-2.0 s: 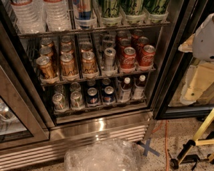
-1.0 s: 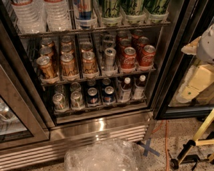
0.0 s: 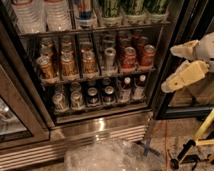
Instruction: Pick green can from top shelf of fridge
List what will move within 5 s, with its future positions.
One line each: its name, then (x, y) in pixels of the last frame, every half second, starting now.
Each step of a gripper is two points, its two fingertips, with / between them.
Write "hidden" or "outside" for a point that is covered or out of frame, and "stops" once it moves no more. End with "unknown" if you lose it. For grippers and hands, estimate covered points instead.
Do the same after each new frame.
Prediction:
robot gripper: (164, 88)/(171, 50) (158, 81)/(169, 45) (145, 80)/(166, 46) (131, 83)/(164, 51) (120, 86)/(166, 60) (118, 80)/(165, 56) (114, 73)/(162, 54) (120, 60)/(173, 44) (125, 48)/(184, 35) (125, 43)/(174, 32) (126, 37)/(169, 28)

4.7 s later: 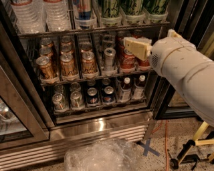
robot gripper: (124, 41)/(170, 31) (127, 35)/(168, 26) (129, 29)/(165, 21) (132, 23)/(164, 16) (135, 21)/(167, 13) (139, 19)/(171, 10) (144, 17)/(176, 9) (147, 13)/(178, 8) (148, 12)/(174, 7) (150, 9)/(170, 5) (149, 6)/(171, 2)

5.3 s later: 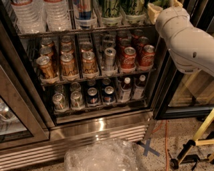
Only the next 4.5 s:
green LaCroix can: (157, 8) (157, 8) (157, 8) (157, 8) (157, 8) (157, 8) (157, 7) (157, 4) (156, 1) (154, 9)
robot gripper: (149, 5)/(173, 0) (148, 3)/(172, 0) (148, 3)/(172, 0) (148, 3)/(172, 0) (148, 3)/(171, 0) (148, 2)/(170, 0) (147, 1)/(170, 0) (146, 1)/(170, 0) (145, 0)/(169, 0) (142, 7)/(168, 3)

